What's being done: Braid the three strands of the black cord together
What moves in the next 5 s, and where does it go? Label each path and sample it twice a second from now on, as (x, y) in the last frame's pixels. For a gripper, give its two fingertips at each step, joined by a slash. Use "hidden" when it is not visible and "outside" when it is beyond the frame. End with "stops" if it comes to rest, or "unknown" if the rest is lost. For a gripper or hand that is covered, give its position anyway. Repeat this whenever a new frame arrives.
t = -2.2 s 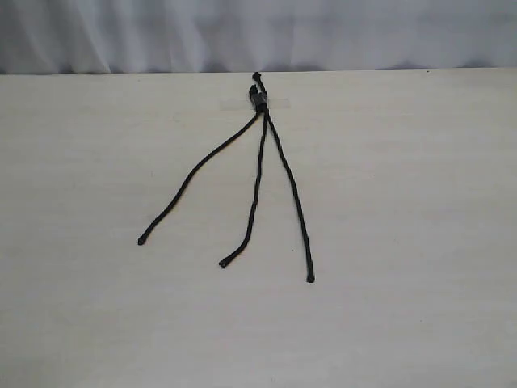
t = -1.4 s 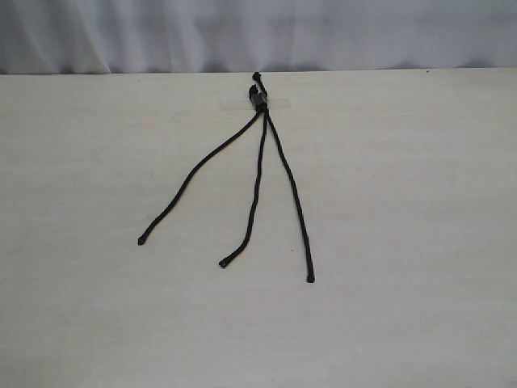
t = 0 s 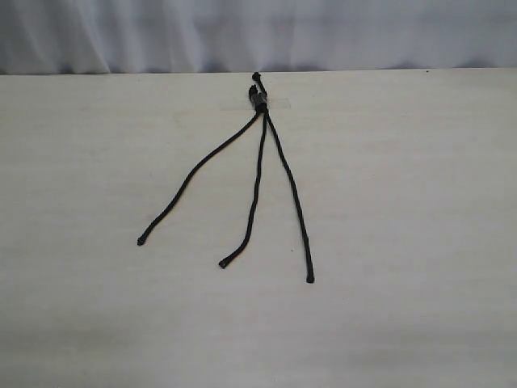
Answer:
robot's left gripper: outside outside (97, 71)/(97, 71) (199, 146)/(199, 146) (206, 147)/(206, 147) (236, 180)/(259, 196) (241, 208)/(268, 229) (251, 218)/(252, 219) (153, 140)/(154, 140) (195, 198)/(195, 198) (177, 167)/(177, 168)
robot's right gripper: outside (438, 59)/(441, 59) (431, 60)/(434, 60) (344, 26)/(346, 26) (460, 136)/(463, 135) (329, 138)/(332, 137) (338, 139)/(340, 138) (337, 137)/(340, 136) (338, 136)/(340, 135) stops

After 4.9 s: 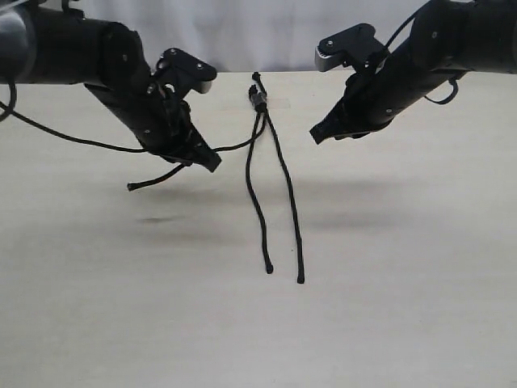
robot's left gripper: (195, 163)/(196, 163) (160, 176)/(173, 182) (160, 106)/(160, 107) (97, 24)/(97, 24) (97, 25)/(97, 25) (97, 25)/(97, 25) (97, 25)/(97, 25) (97, 25)/(97, 25) (97, 25)/(97, 25) (97, 25)/(97, 25) (108, 35)/(109, 35)
robot's right gripper: (337, 132)/(340, 131) (337, 132)/(339, 131) (294, 158)/(308, 151) (236, 222)/(260, 204) (252, 225)/(260, 218) (318, 132)/(321, 130) (294, 213)/(297, 212) (269, 157)/(272, 155) (352, 154)/(354, 153) (350, 188)/(359, 185) (342, 116)/(379, 102)

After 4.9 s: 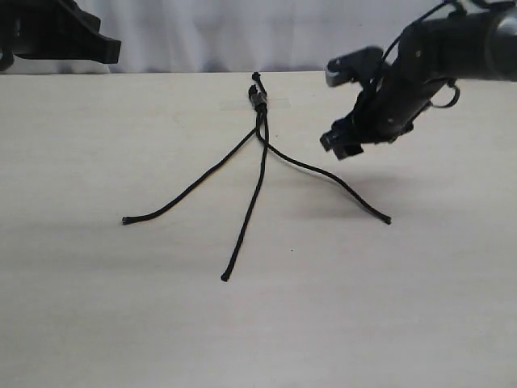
black three-strand cord: (252, 175) (252, 175) (252, 175) (250, 174) (242, 170) (248, 172) (262, 178) (258, 175) (250, 175) stops
robot's left gripper: (99, 30)/(99, 30) (183, 120)/(203, 132) (232, 205)/(257, 228) (251, 230)/(254, 234) (184, 165)/(185, 166) (183, 195)/(184, 196) (266, 227)/(267, 228) (210, 173)/(211, 174) (185, 175)/(185, 176) (175, 193)/(192, 207) (173, 104)/(191, 118)
robot's right gripper: (339, 150)/(374, 135) (375, 61)/(396, 53) (377, 56)/(396, 49) (377, 55)/(396, 49) (377, 55)/(396, 49) (377, 54)/(396, 48) (374, 57)/(393, 51) stops

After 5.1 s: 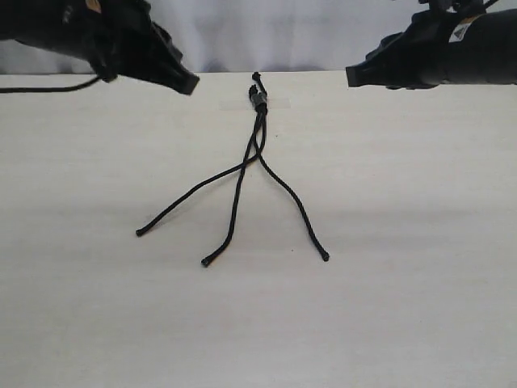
black three-strand cord: (249, 178) (249, 178) (249, 178) (250, 177) (254, 177) (257, 176) (254, 177) (257, 176) (263, 174) (264, 175) (262, 181)
robot's left gripper: (171, 58)/(179, 64) outside stops
robot's right gripper: (368, 64)/(386, 59) (268, 161)/(283, 153) (223, 213)/(237, 205) (224, 229)/(243, 217) (242, 226)/(244, 224) (309, 176)/(311, 174) (262, 220)/(264, 218) (297, 174)/(299, 172) (322, 171)/(324, 169) (319, 175)/(345, 160) (342, 68)/(350, 64)

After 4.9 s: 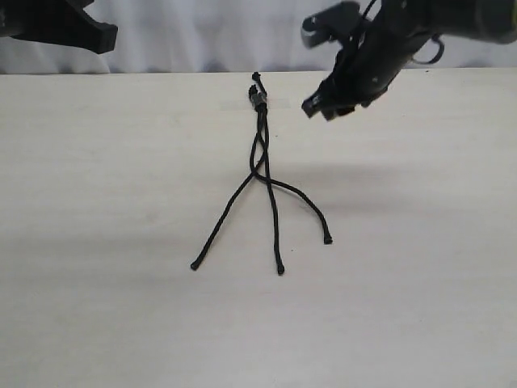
robot's right gripper: (329, 108)/(348, 98) outside outside outside outside outside outside outside outside outside outside

